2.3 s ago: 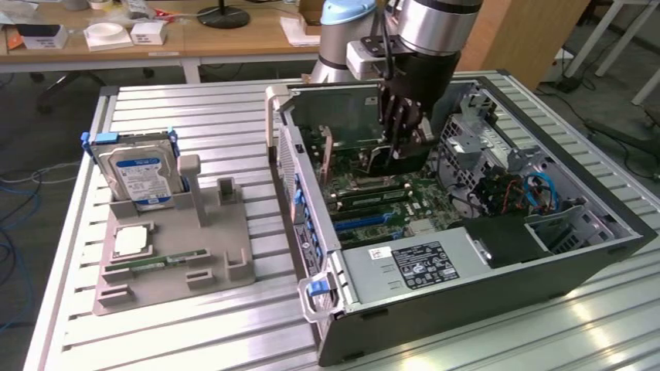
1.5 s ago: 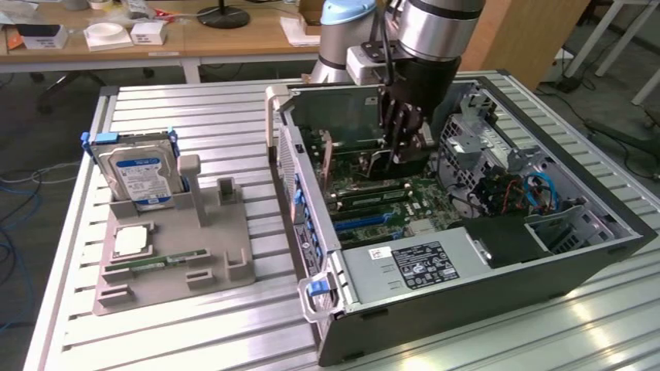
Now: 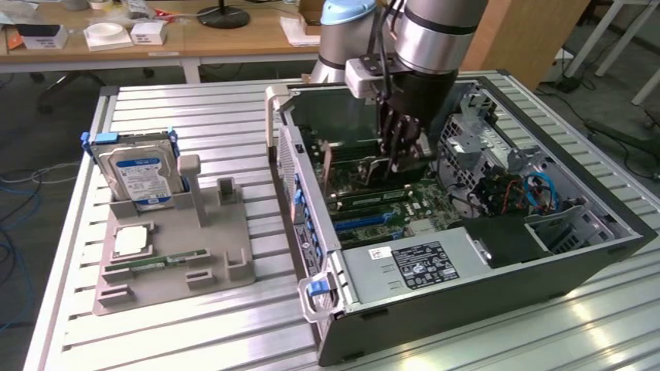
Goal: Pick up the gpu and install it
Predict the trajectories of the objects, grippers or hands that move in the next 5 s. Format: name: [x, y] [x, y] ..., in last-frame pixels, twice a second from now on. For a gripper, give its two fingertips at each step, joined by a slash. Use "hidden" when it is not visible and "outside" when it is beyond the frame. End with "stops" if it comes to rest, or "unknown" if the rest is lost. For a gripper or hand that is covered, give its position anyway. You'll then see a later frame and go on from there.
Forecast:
graphics card with black heatsink: [377, 171] [377, 174] [376, 176] [375, 179] [375, 181] [374, 183] [373, 185] [372, 187] [371, 189] stops
gripper: [379, 188]/[383, 197] [378, 190]/[383, 200] [377, 193]/[382, 202] [376, 195]/[380, 205] [375, 198]/[379, 207] [374, 200]/[378, 209] [373, 202]/[377, 212] [372, 204]/[376, 214] [371, 207]/[375, 216] stops

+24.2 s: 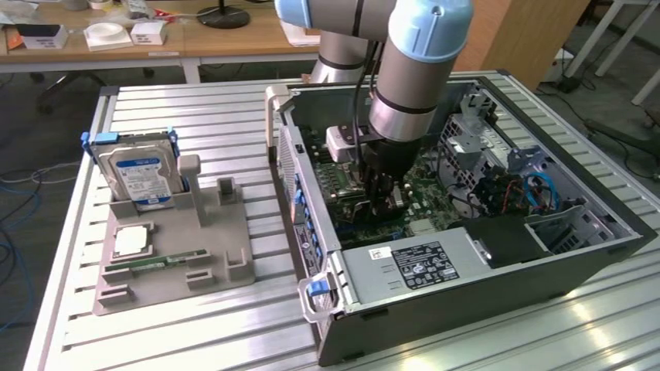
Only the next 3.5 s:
gripper: [356, 226]/[360, 235] [356, 226]/[360, 235] [356, 222]/[361, 235] [359, 215]/[364, 228] [361, 210]/[367, 224] [363, 207]/[368, 221] [364, 210]/[367, 218] [365, 214]/[365, 214]

